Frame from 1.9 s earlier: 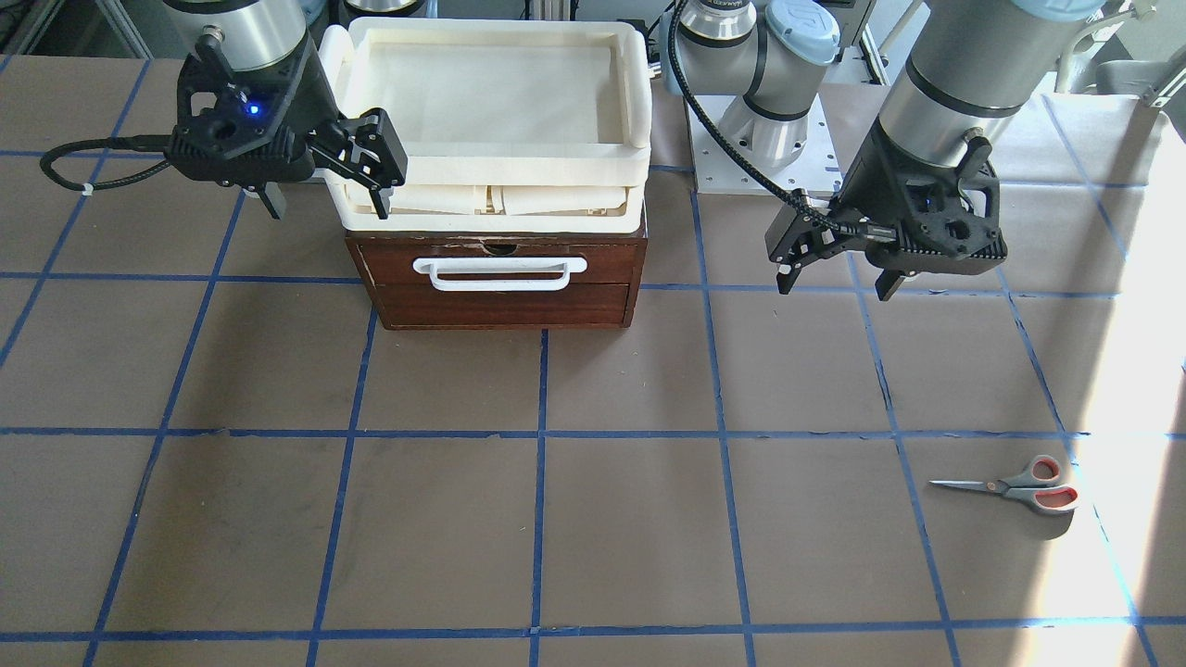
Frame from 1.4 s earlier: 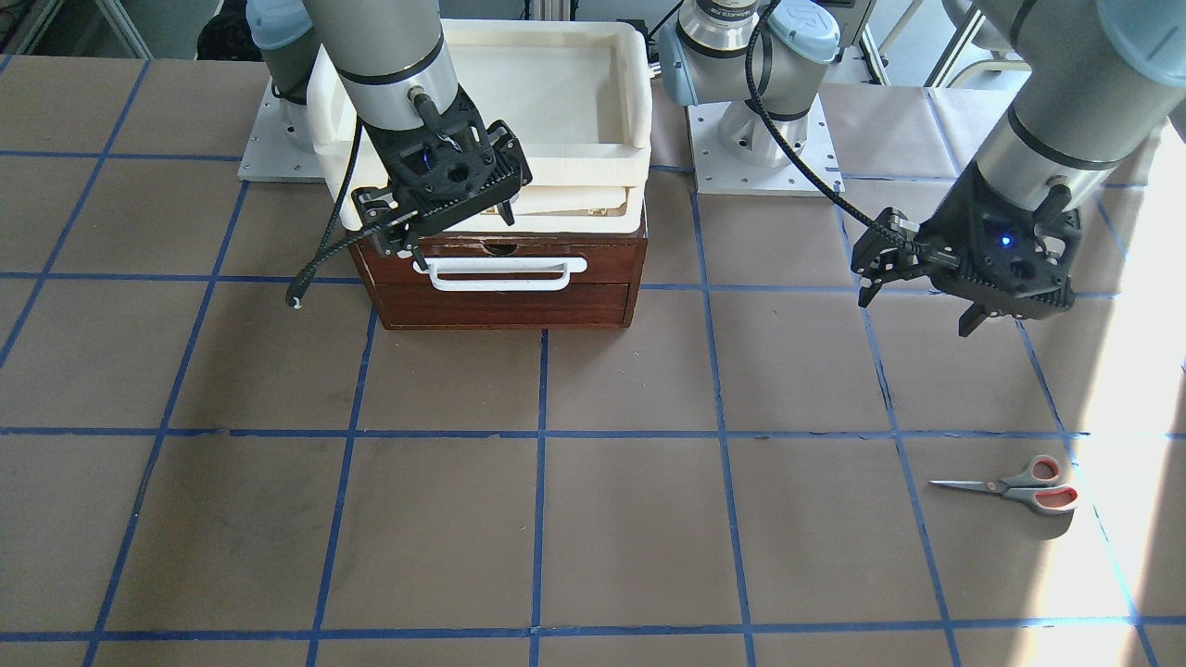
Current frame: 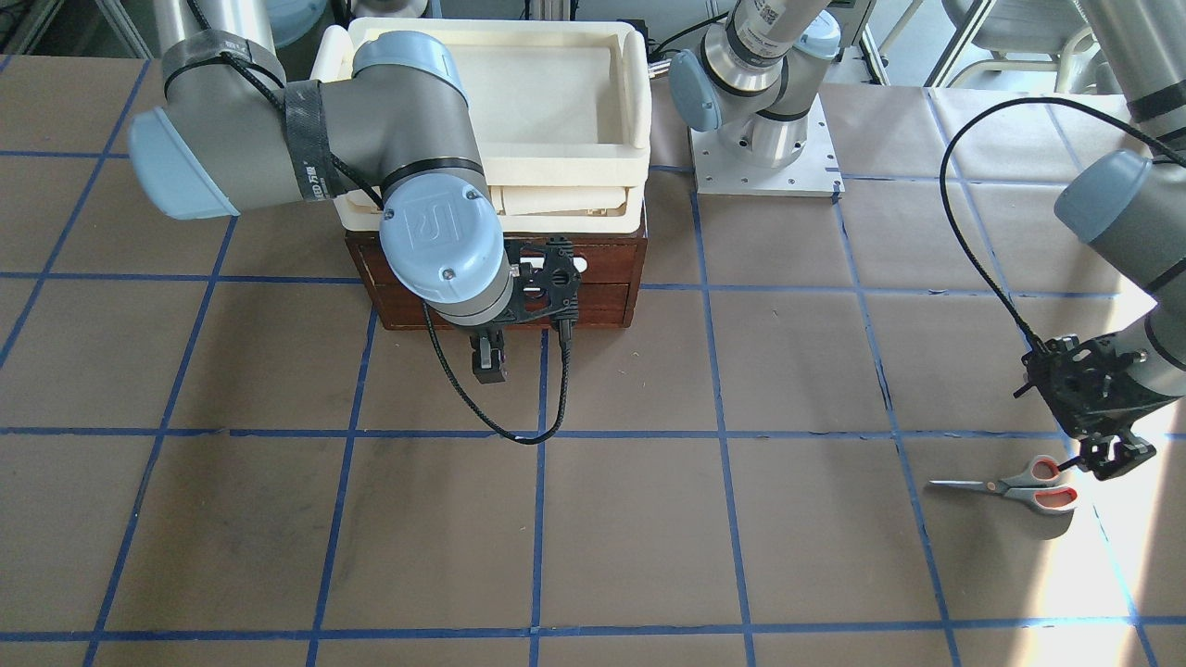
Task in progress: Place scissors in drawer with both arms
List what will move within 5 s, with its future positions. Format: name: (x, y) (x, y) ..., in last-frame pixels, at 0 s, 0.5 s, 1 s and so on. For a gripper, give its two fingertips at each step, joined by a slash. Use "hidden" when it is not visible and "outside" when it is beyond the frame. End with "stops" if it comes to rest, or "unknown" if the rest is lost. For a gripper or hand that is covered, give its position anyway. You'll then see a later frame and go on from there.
orange and grey scissors: (1019, 485) (1019, 485) (1019, 485) (1021, 481) (1024, 476) (1030, 474) (1039, 474) (1018, 461) (976, 441) (931, 421) (879, 402)
wooden drawer with white handle: (500, 256) (500, 256) (500, 256) (500, 256) (500, 256) (500, 260) (500, 267) (500, 280) (500, 296) (500, 309) (500, 316)
robot's left gripper: (1059, 464)/(1018, 397) (1040, 501)/(1014, 436) (1021, 512)/(1001, 449) (1014, 512)/(995, 450) (1007, 503)/(995, 462) (1006, 488)/(1005, 482) (1017, 491)/(1015, 485) (1002, 481)/(1001, 475) (956, 461)/(955, 455) (904, 439)/(904, 433) (858, 423)/(857, 418)
robot's right gripper: (490, 279)/(494, 352) (497, 297)/(504, 371) (500, 274)/(507, 345) (501, 270)/(507, 340) (500, 265)/(506, 334) (502, 278)/(506, 330) (499, 298)/(501, 324) (499, 322)/(501, 346) (496, 350)/(499, 373) (500, 374)/(502, 395) (503, 387)/(505, 408)

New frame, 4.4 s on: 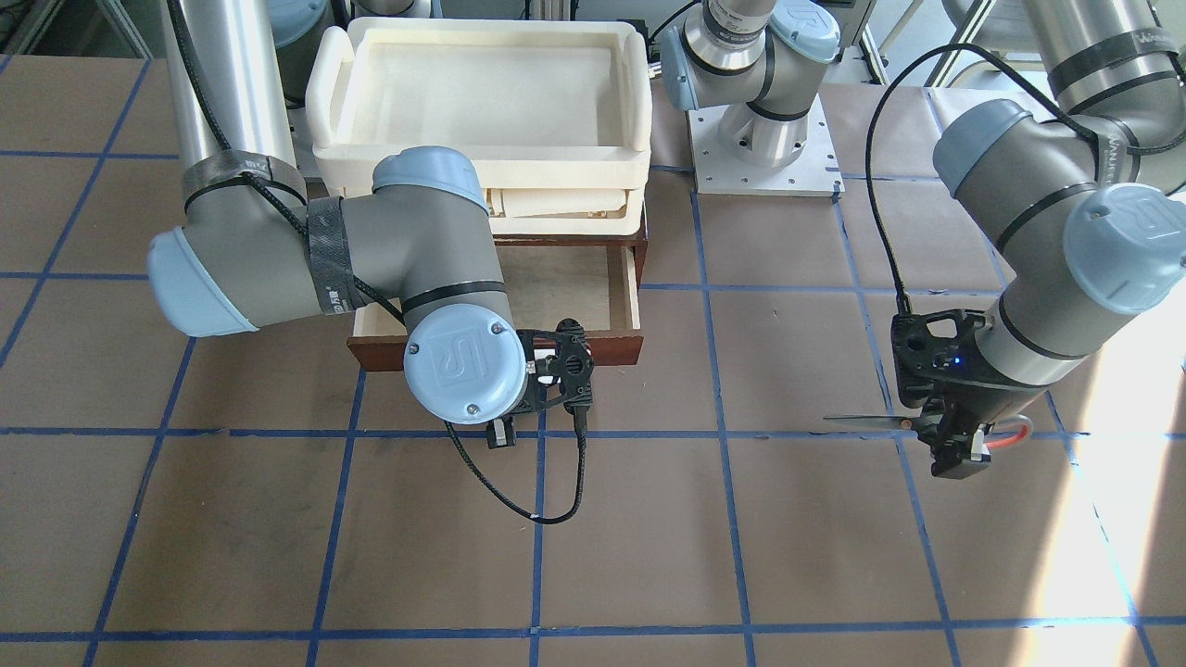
orange and grey scissors: (945, 426) (893, 407) (856, 394) (841, 388) (835, 386) (811, 376) (706, 338) (601, 300) (576, 290) (563, 291) (561, 312)
robot's left gripper: (918, 444)/(918, 438) (870, 429)/(869, 423) (832, 412)/(832, 406) (819, 409)/(819, 403) (815, 408)/(815, 402) (792, 399)/(792, 393) (668, 360)/(668, 354) (579, 324)/(580, 319) (551, 307)/(552, 302) (550, 310)/(551, 305) (549, 321)/(551, 306)
robot's right gripper: (499, 369)/(501, 390) (502, 384)/(505, 405) (504, 392)/(506, 413) (505, 396)/(508, 423) (503, 394)/(506, 438) (462, 359)/(451, 443) (395, 308)/(337, 385) (357, 246)/(263, 290) (361, 205)/(259, 217) (377, 198)/(277, 200) (393, 197)/(294, 200)

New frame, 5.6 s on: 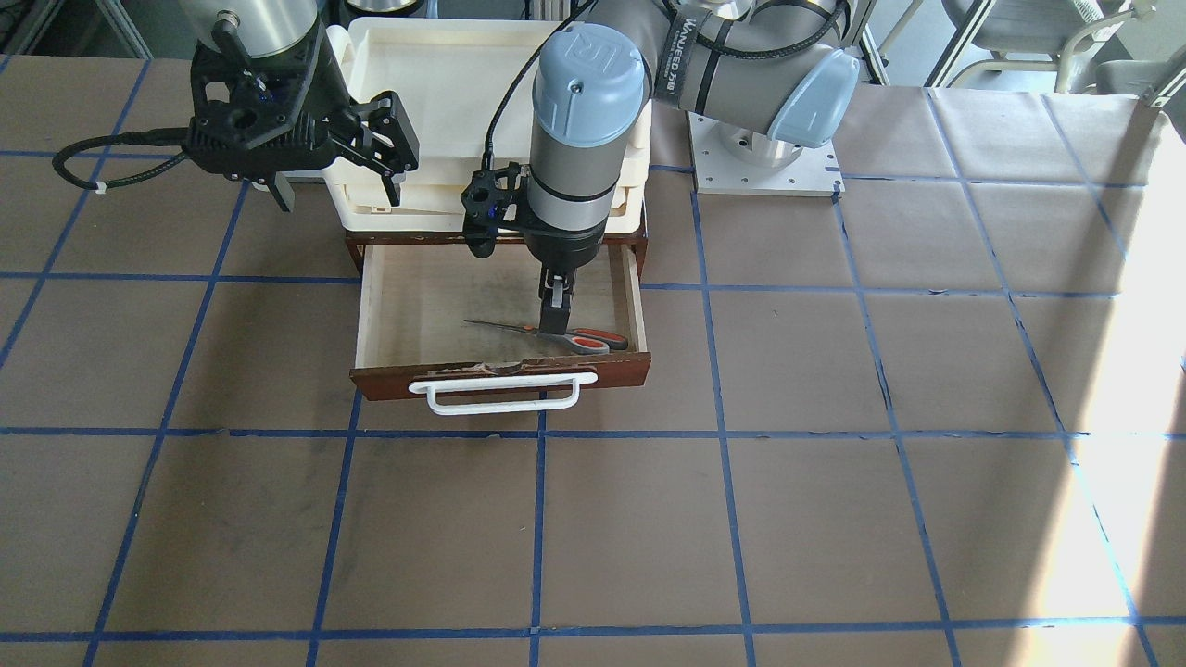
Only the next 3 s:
robot's left gripper: (549, 328)/(553, 275) (563, 302)/(545, 249) (623, 287)/(561, 242) (763, 297)/(674, 277) (851, 287)/(762, 284) (890, 265)/(800, 268) (889, 263)/(800, 266)

